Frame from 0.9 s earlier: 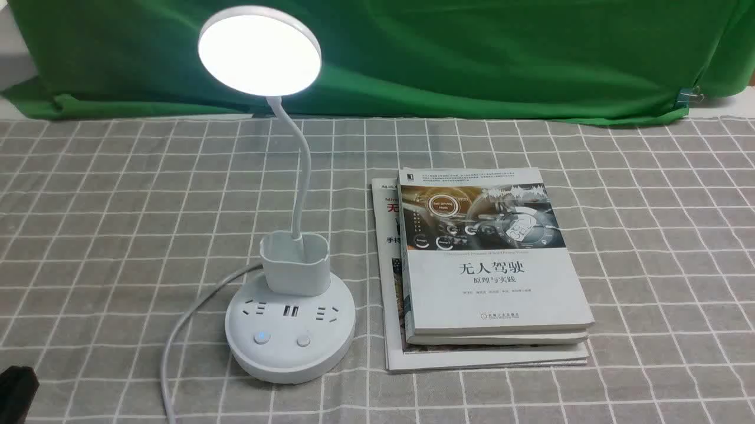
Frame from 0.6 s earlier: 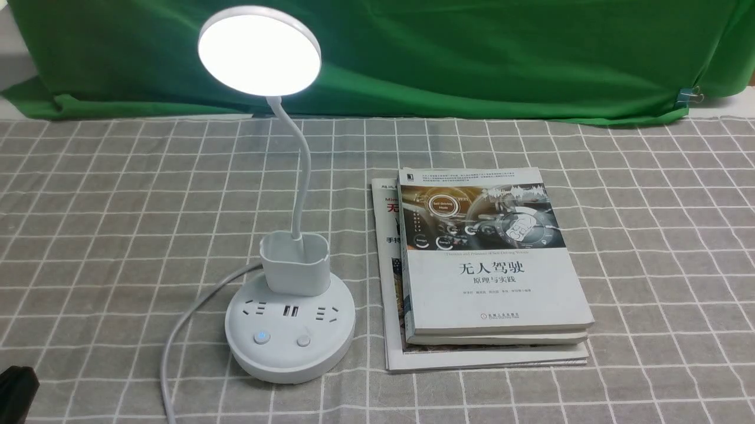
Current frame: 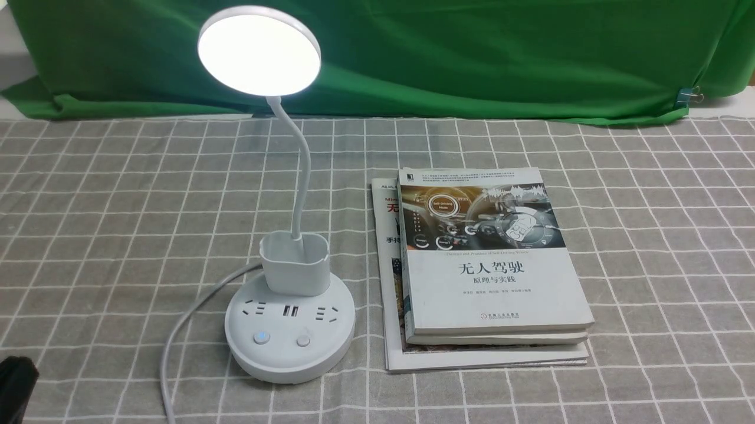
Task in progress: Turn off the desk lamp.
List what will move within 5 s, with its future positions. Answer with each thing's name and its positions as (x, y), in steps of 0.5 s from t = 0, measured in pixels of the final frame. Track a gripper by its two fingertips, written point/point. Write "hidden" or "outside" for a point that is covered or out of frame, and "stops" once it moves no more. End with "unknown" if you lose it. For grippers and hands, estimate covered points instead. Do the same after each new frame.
robot's left gripper: (14, 373)/(14, 373) outside (66, 299)/(66, 299) (191, 358)/(191, 358) (285, 341)/(285, 341) (308, 329)/(308, 329) (312, 343)/(312, 343) (306, 319)/(306, 319) (308, 335)/(308, 335) (299, 326)/(299, 326) (254, 285)/(254, 285)

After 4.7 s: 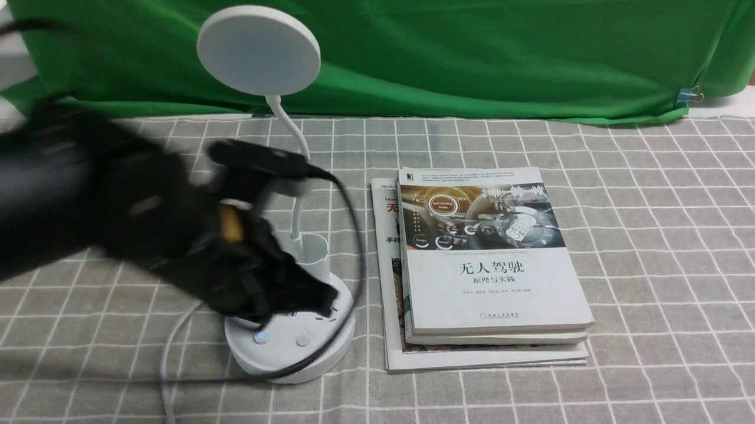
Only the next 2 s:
robot's left gripper: (286, 305)/(286, 305) (229, 302)/(229, 302) (209, 302)/(209, 302) outside (2, 382)/(2, 382)

